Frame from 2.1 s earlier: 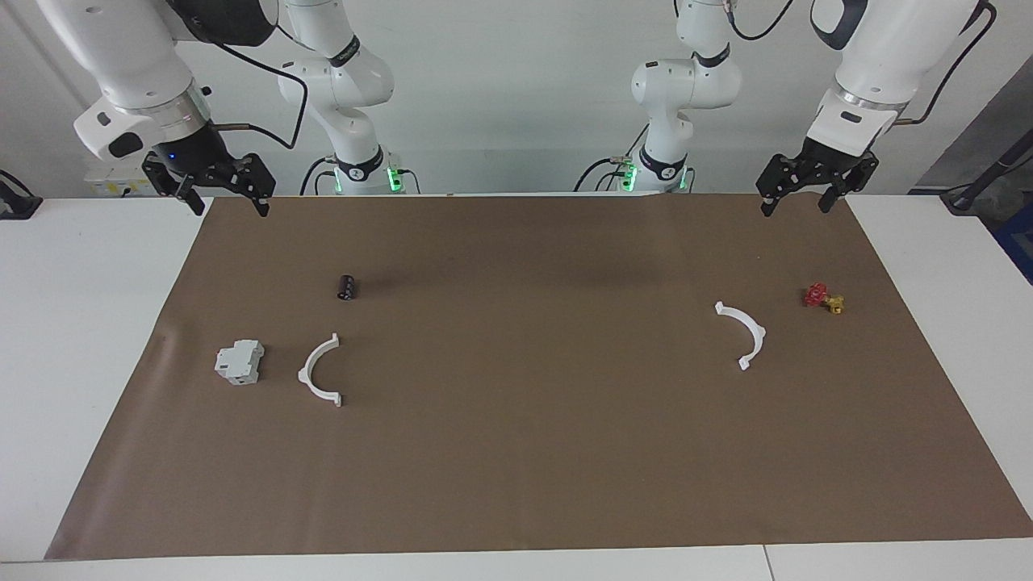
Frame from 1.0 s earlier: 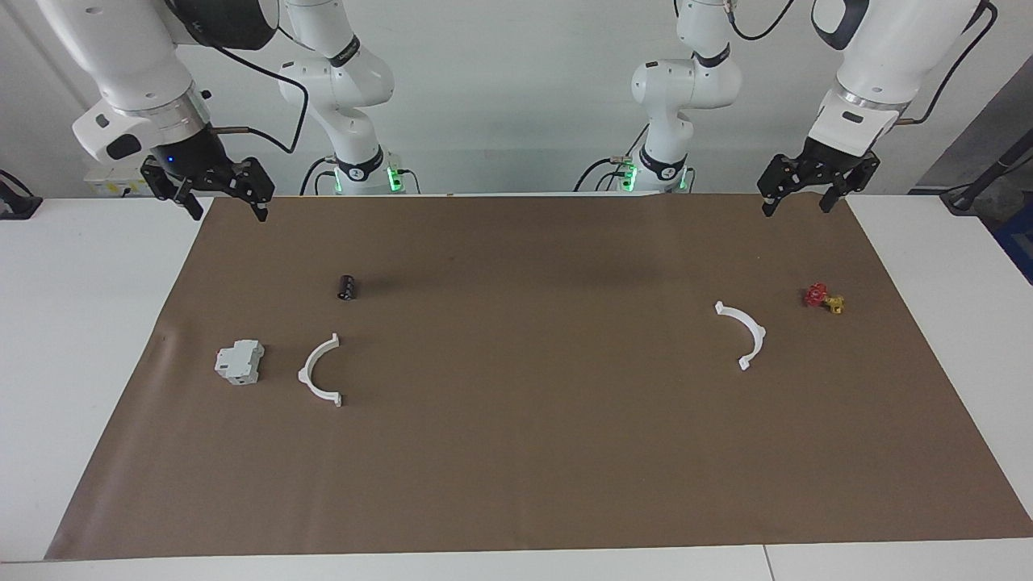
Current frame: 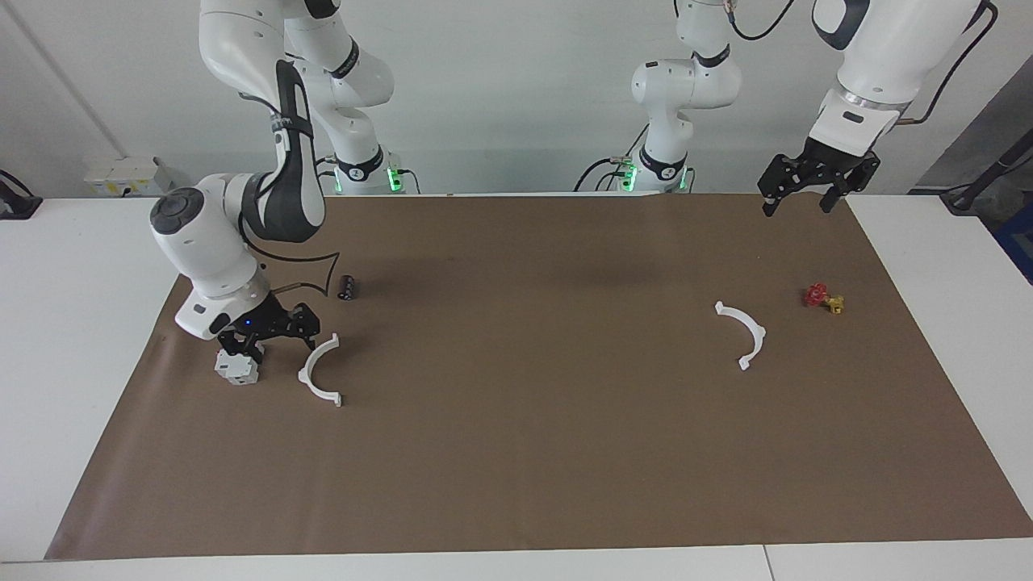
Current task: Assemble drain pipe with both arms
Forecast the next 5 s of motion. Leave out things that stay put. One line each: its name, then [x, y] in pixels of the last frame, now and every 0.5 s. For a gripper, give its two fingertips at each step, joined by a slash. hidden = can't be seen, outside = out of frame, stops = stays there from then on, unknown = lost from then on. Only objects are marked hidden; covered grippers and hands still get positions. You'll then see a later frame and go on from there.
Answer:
white half-ring pipe clamp: [320, 370] [320, 370] [320, 370] [325, 371] [413, 355] [498, 341] [520, 337] stops
robot's left gripper: [774, 210]/[828, 205] [774, 210]/[828, 205] [774, 210]/[828, 205] [774, 210]/[828, 205] [774, 210]/[828, 205] [771, 210]/[825, 206] [771, 209]/[825, 205] [775, 213]/[828, 207] [777, 231]/[827, 225] [754, 288]/[797, 279] [746, 320]/[785, 310]
robot's right gripper: [261, 361]/[310, 348] [278, 375]/[321, 365] [298, 380]/[312, 376] [309, 382]/[319, 379] [407, 360]/[417, 359] [489, 343]/[499, 342] [504, 340]/[513, 339] [503, 340]/[513, 340] [482, 320]/[526, 319] [364, 292]/[416, 294] [231, 270]/[287, 272]

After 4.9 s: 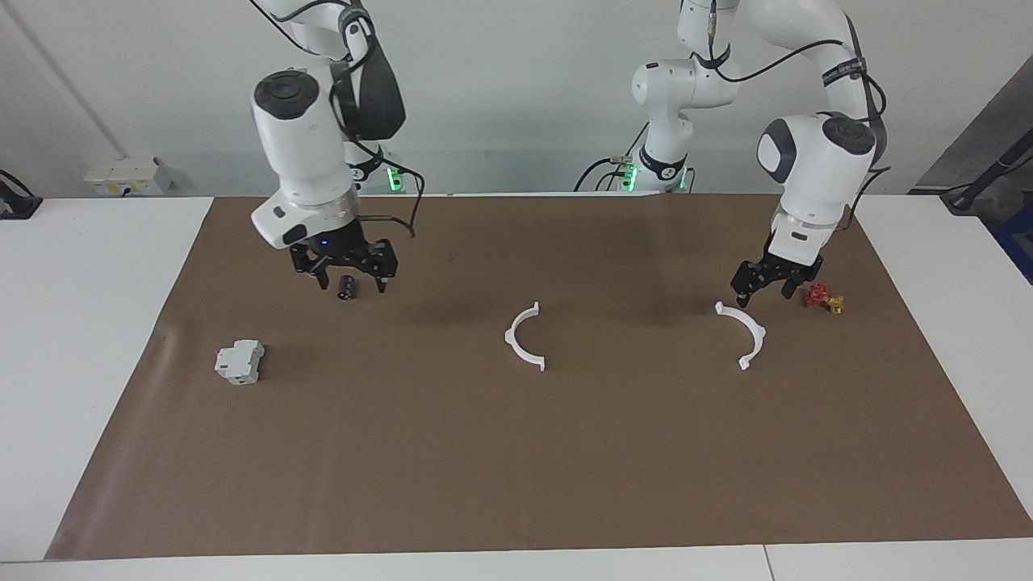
white half-ring pipe clamp: [744, 334] [744, 334] [744, 334] [740, 335] [702, 338] [626, 337] [567, 320] [556, 326] [581, 331] [565, 331] [563, 334]
robot's left gripper: [743, 316]/[784, 306] [743, 334]/[780, 323] [741, 334]/[778, 323] [749, 334]/[764, 330] [727, 342]/[735, 340] [639, 337]/[647, 335] [567, 317]/[575, 315] [568, 326]/[576, 323] [589, 327]/[597, 324] [574, 330]/[582, 328] [572, 333]/[581, 331]
robot's right gripper: [266, 281]/[320, 284] [186, 216]/[247, 219] [195, 214]/[256, 216] [204, 213]/[264, 215] stops

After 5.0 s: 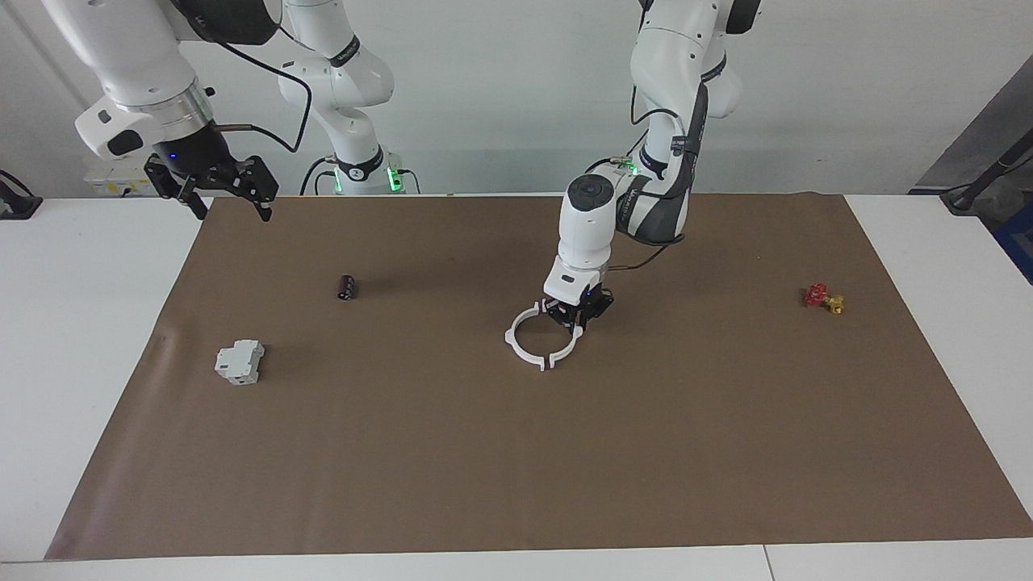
robot's left gripper: [572, 333]/[581, 331] [571, 334]/[580, 332] [570, 334]/[579, 332] [569, 336]/[578, 334] [568, 336]/[577, 335] [568, 336]/[577, 335] [568, 336]/[577, 335] [565, 337]/[577, 335] [551, 338]/[590, 330] [552, 336]/[592, 328] [571, 315]/[614, 304]

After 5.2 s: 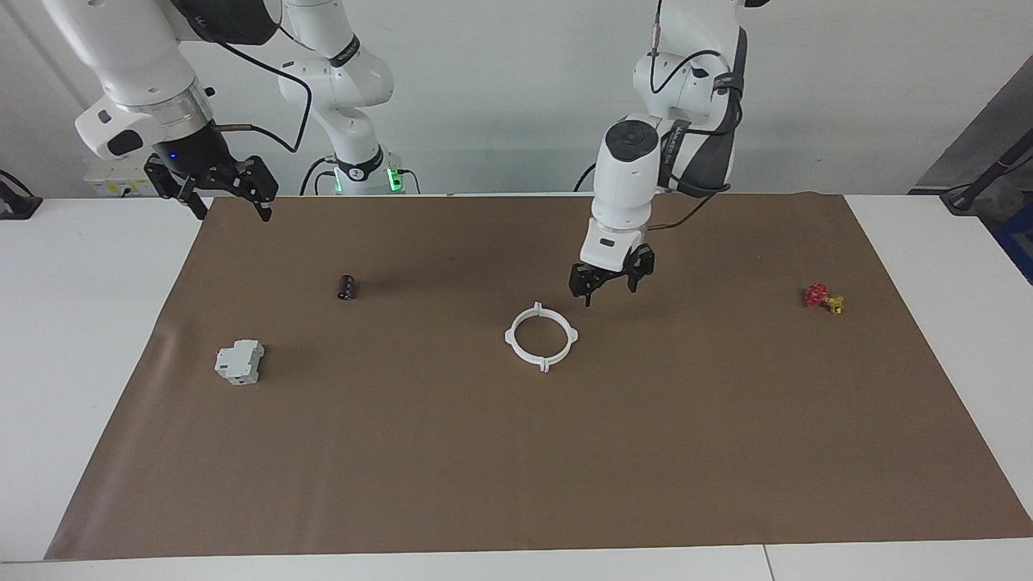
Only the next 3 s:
robot's left gripper: [592, 303]/[634, 289] [709, 291]/[753, 277] [777, 254]/[823, 244] [777, 245]/[823, 236] [772, 221]/[820, 213] stops

